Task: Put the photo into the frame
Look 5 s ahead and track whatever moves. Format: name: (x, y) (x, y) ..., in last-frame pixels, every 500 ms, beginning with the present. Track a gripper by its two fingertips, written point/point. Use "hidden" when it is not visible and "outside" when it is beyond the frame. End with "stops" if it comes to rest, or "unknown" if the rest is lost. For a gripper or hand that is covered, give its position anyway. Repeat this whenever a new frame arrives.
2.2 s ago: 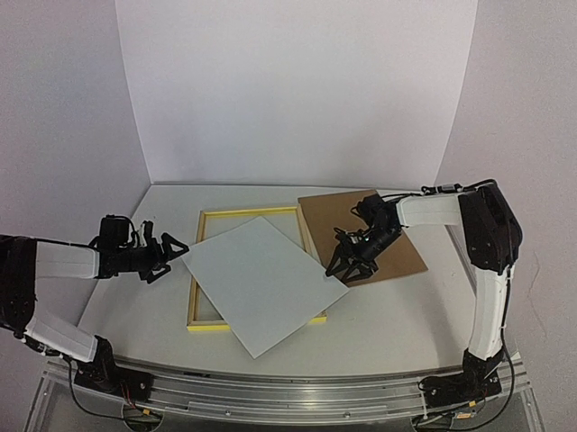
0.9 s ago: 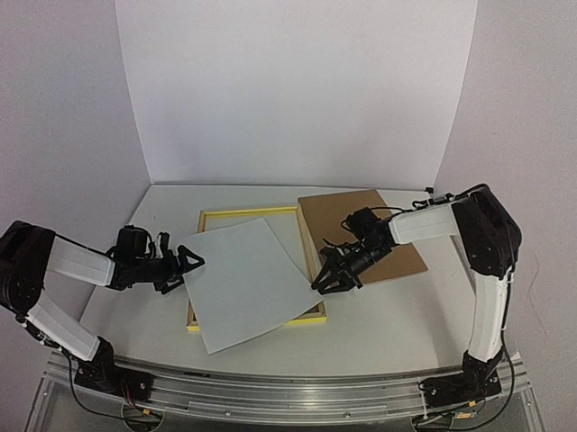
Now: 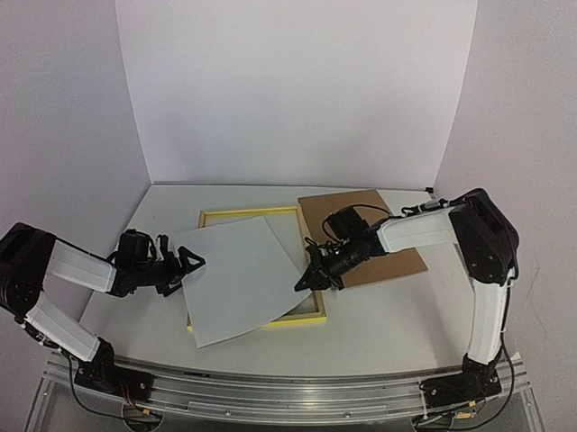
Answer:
white photo sheet: (236, 275) (254, 270) (267, 266) (261, 264) (253, 260) (252, 261) (252, 261) (252, 262) (253, 263) (248, 263) (229, 258)
yellow wooden picture frame: (253, 266) (253, 266) (253, 266) (253, 266) (253, 266) (253, 266) (253, 266) (253, 266) (253, 266) (249, 266) (230, 262)
robot's left gripper: (185, 279)/(203, 261) (184, 277)/(203, 259) (186, 273)/(205, 255) (187, 276)/(206, 257) (189, 274)/(206, 254) (190, 275)/(207, 254) (190, 275)/(207, 255) (187, 276)/(205, 256) (179, 261)/(199, 242) (170, 254)/(193, 237) (170, 253)/(193, 235)
robot's right gripper: (297, 288)/(297, 288) (315, 282)/(316, 282) (326, 276)/(326, 276) (318, 270)/(318, 270) (304, 273)/(304, 273) (298, 278)/(298, 278) (295, 283)/(295, 283) (301, 280)/(311, 288) (307, 270)/(337, 284) (287, 278)/(315, 288) (264, 278)/(291, 286)

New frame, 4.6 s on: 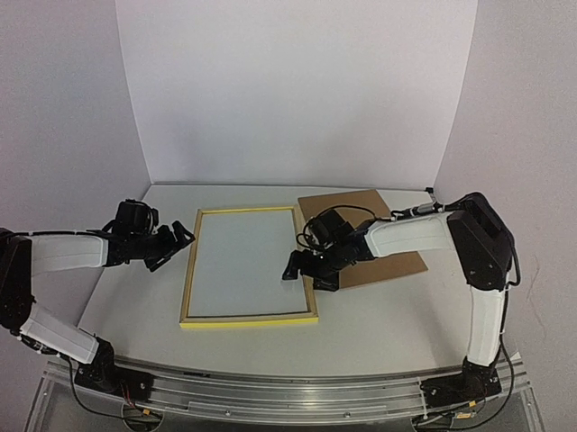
white photo sheet: (247, 263) (229, 258) stops
yellow wooden picture frame: (248, 266) (230, 262) stops
brown backing board: (359, 238) (359, 238) (359, 238) (359, 238) (359, 238) (358, 232) (359, 218) (362, 214) (372, 212) (364, 203) (344, 212)
robot's left gripper: (169, 255)/(193, 237) (171, 252)/(194, 234) (257, 240)/(279, 226) (315, 264)/(339, 250) (317, 260)/(341, 245) (315, 257)/(339, 241) (315, 256)/(339, 240) (316, 256)/(338, 241) (306, 260)/(333, 248) (294, 181)/(319, 163) (291, 179)/(312, 154)
robot's right gripper: (284, 277)/(312, 287) (265, 279)/(292, 287) (367, 219)/(391, 236) (411, 223)/(430, 239) (402, 228)/(419, 243) (401, 229)/(412, 244) (401, 190)/(407, 207) (394, 207)/(396, 209) (406, 205)/(407, 206) (384, 191)/(385, 191) (340, 214)/(341, 213)

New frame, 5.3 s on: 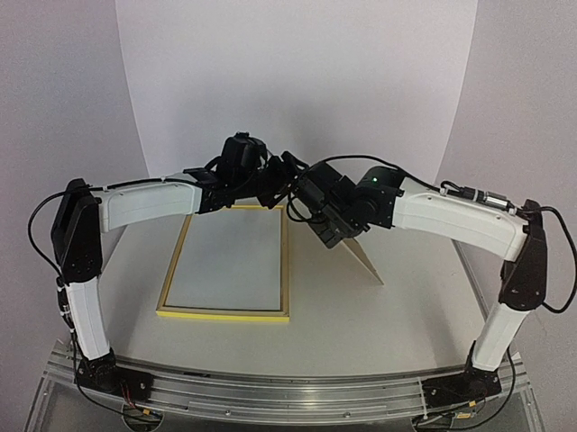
white photo sheet: (229, 258) (229, 258) (229, 258) (229, 258) (229, 258) (229, 258) (229, 258) (229, 258) (229, 258) (235, 262) (252, 275)
yellow wooden picture frame: (230, 262) (230, 262) (230, 262) (230, 262) (230, 262) (230, 262) (230, 262) (230, 262) (230, 262) (236, 266) (252, 279)
brown backing board: (332, 225) (319, 236) (312, 240) (281, 224) (270, 234) (268, 233) (269, 231) (279, 235) (290, 248) (294, 253) (291, 254)
robot's left gripper: (288, 190)/(307, 168) (286, 204)/(292, 197) (283, 215)/(283, 215) (252, 190)/(252, 189) (230, 192)/(230, 192) (224, 194)/(224, 193) (223, 201)/(221, 187) (168, 214)/(189, 193) (164, 249)/(181, 237) (179, 250)/(184, 246) (198, 264)/(202, 262)
robot's right gripper: (332, 219)/(333, 218) (315, 237)/(316, 237) (279, 269)/(307, 247) (337, 212)/(367, 210) (342, 217)/(358, 228) (328, 219)/(332, 231) (316, 215)/(317, 215) (320, 220)/(320, 221) (328, 234)/(328, 234) stops

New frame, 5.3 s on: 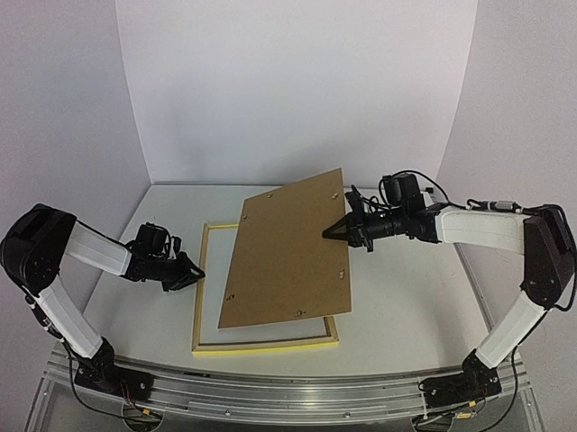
brown backing board: (289, 254) (280, 271) (270, 274) (267, 276) (266, 277) (265, 279) stops
robot's right gripper: (324, 235)/(324, 235) (312, 248)/(313, 248) (304, 254)/(304, 254) (301, 257)/(302, 257) (299, 259)/(300, 259) (300, 267)/(305, 273) (308, 260)/(324, 270) (309, 260)/(326, 270) (301, 266)/(320, 273) (298, 264)/(318, 270) (295, 278)/(318, 279)

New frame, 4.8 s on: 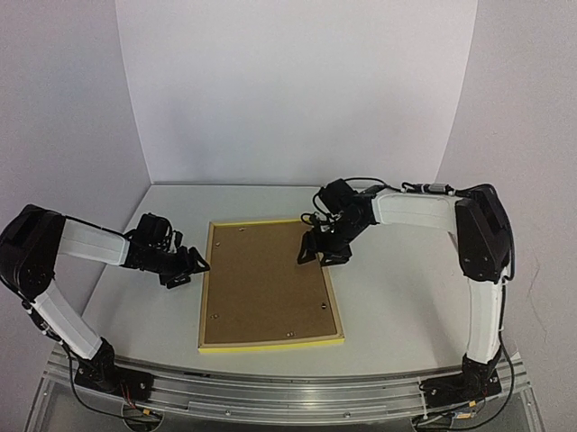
yellow wooden picture frame: (267, 283) (267, 283) (267, 283) (267, 283) (267, 283) (267, 283) (266, 283) (259, 273) (256, 269) stops
brown backing board: (266, 282) (266, 282) (266, 282) (266, 282) (266, 282) (266, 282) (265, 280) (259, 271) (256, 267) stops
robot's left gripper: (190, 278)/(208, 267) (191, 292)/(210, 283) (195, 296)/(213, 286) (199, 295)/(216, 285) (200, 295)/(216, 285) (201, 295)/(216, 285) (202, 294)/(217, 285) (199, 290)/(212, 282) (197, 299)/(213, 289) (199, 227)/(225, 217) (211, 208)/(232, 204)
robot's right gripper: (299, 262)/(321, 265) (301, 322)/(325, 320) (308, 344)/(333, 341) (306, 339)/(331, 336) (315, 339)/(340, 337) (310, 337)/(335, 335) (309, 334)/(334, 333) (305, 317)/(329, 315) (304, 301)/(330, 302) (304, 312)/(329, 312) (281, 321)/(303, 315)

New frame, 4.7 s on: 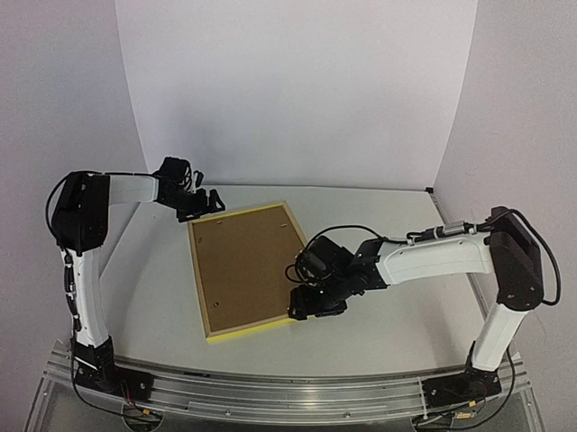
robot's left gripper: (201, 215)/(224, 208) (212, 211)/(234, 208) (214, 211)/(235, 209) (215, 211)/(235, 210) (215, 213)/(235, 212) (215, 213)/(235, 212) (216, 213)/(235, 212) (217, 213)/(236, 211) (186, 194)/(213, 188) (170, 270)/(195, 256) (188, 275)/(204, 266)
robot's right gripper: (290, 313)/(314, 311) (281, 322)/(303, 316) (281, 321)/(303, 314) (279, 322)/(300, 316) (270, 317)/(291, 311) (272, 318)/(292, 312) (275, 312)/(295, 305) (267, 307)/(287, 300) (262, 272)/(295, 261) (260, 288)/(287, 273) (240, 298)/(257, 289)

